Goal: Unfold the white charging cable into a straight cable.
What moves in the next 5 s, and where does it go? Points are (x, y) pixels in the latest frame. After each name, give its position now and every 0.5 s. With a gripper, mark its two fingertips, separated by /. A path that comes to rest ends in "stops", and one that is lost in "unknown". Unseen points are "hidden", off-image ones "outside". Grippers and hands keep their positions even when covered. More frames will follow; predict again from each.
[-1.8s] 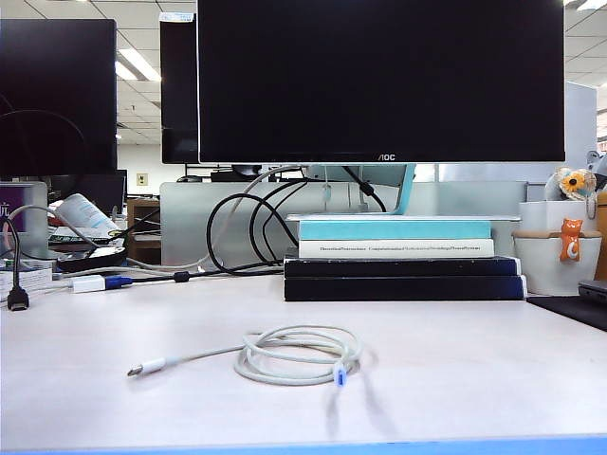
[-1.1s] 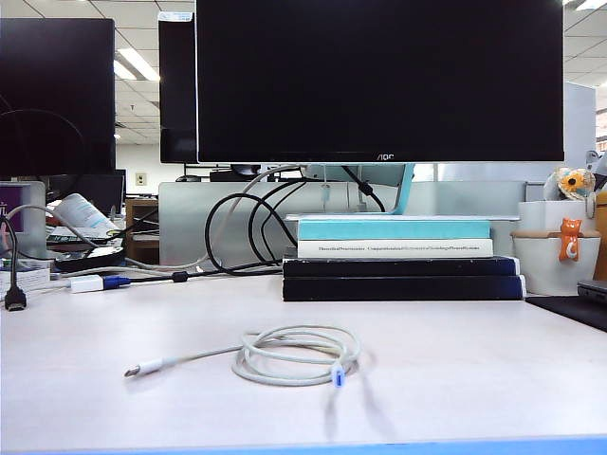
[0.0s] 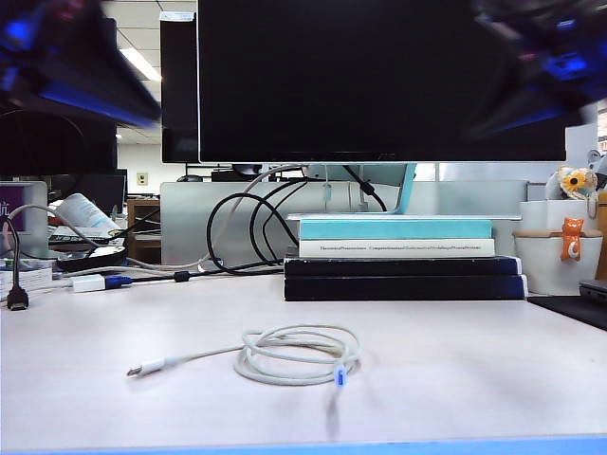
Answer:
white charging cable: (286, 355) (286, 355) (286, 355) (286, 355) (286, 355) (286, 355) (292, 355) (308, 312) (292, 197) (268, 63) hidden
robot's left gripper: (157, 134)/(164, 127) (187, 233)/(200, 228) (221, 281)/(256, 264) (198, 303)/(304, 250) (207, 343)/(320, 314) (176, 364)/(294, 348) (216, 369)/(288, 359) (271, 358)/(276, 358) (241, 162)/(244, 163) outside outside
robot's right gripper: (461, 135)/(463, 136) (426, 166)/(430, 168) (424, 172)/(437, 179) (420, 173)/(433, 180) (420, 171)/(433, 179) (418, 168)/(431, 175) (417, 165)/(430, 172) (417, 165)/(430, 172) (411, 89)/(422, 99) outside outside

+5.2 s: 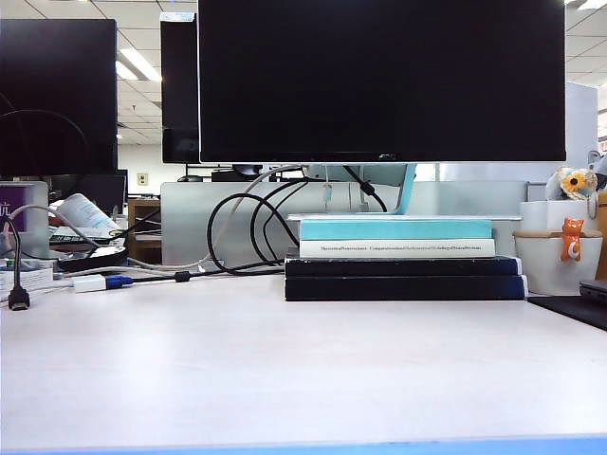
white charging cable: hidden (356, 2) (378, 36) (382, 49) (396, 88) (439, 102) (410, 109) (338, 131) (328, 70) (475, 25) (421, 27)

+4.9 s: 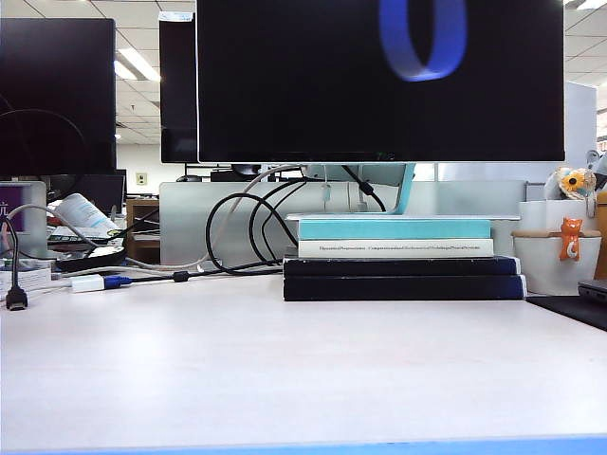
white charging cable: (423, 28) (397, 25) (336, 40) (326, 48) (342, 52) (390, 161) (400, 226) (344, 274) (289, 309) stops
robot's left gripper: outside outside (400, 64)/(419, 60) outside outside outside outside outside outside (180, 89)/(233, 69) (212, 118)/(263, 108)
robot's right gripper: outside outside outside outside outside outside outside outside (430, 17)/(460, 54) (414, 160)/(448, 184) (397, 220)/(430, 243)

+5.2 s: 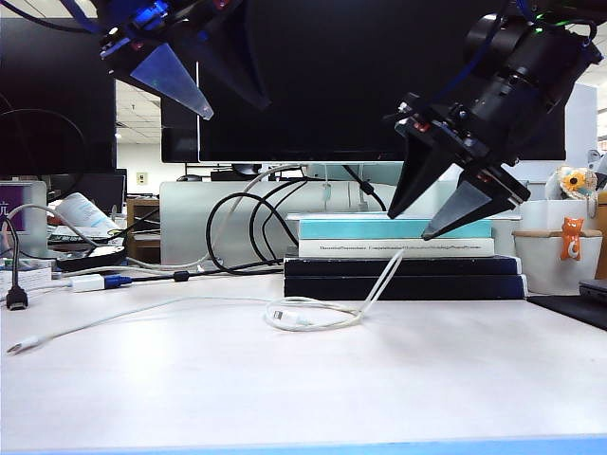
white charging cable: (289, 309) (289, 309) (287, 310) (287, 278) (289, 231) (301, 146) (294, 116) (273, 100) (272, 88) (280, 75) (284, 66)
robot's left gripper: (213, 117)/(264, 107) (213, 117)/(265, 106) (215, 114)/(267, 104) (215, 114)/(267, 104) (189, 123)/(239, 113) (223, 126)/(265, 96) (264, 104)/(302, 54) (299, 39)/(303, 32) (285, 70)/(304, 40) (292, 69)/(311, 21) (300, 57)/outside
robot's right gripper: (389, 215)/(421, 238) (389, 241)/(423, 263) (379, 247)/(396, 260) (372, 242)/(375, 245) (372, 130)/(374, 133) outside outside outside outside stops

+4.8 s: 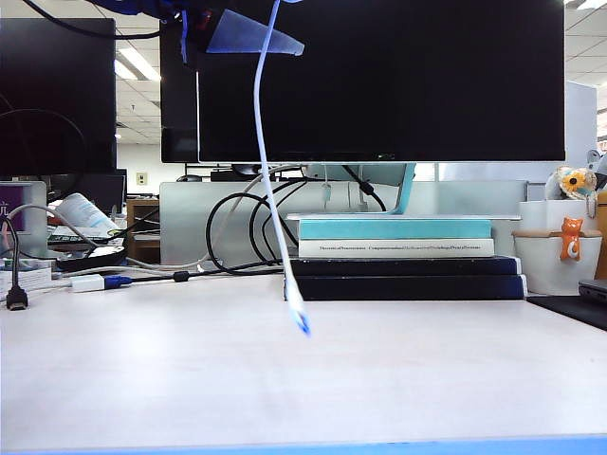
white charging cable: (280, 66) (289, 66) (296, 65) (357, 63) (309, 95) (322, 105) (322, 112) (283, 111) (172, 82) (295, 106) (198, 113)
robot's left gripper: (301, 53)/outside (300, 65)/outside (303, 55)/outside (292, 41)/outside outside outside outside outside outside outside outside

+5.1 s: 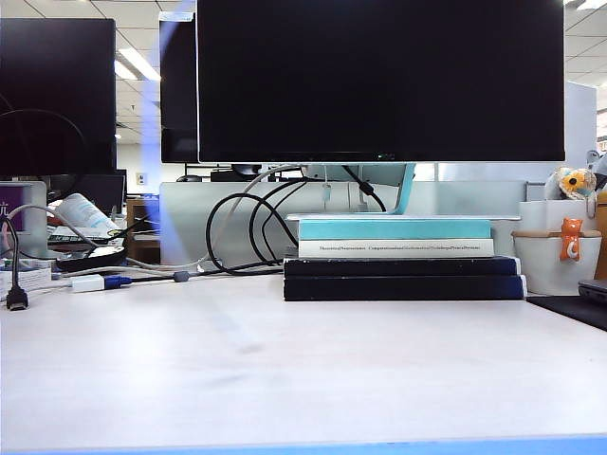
white charging cable: (171, 114) (220, 123) (336, 132) (307, 124) (315, 128) (376, 128) (388, 126) (396, 125) (389, 126) (337, 134) (341, 114)

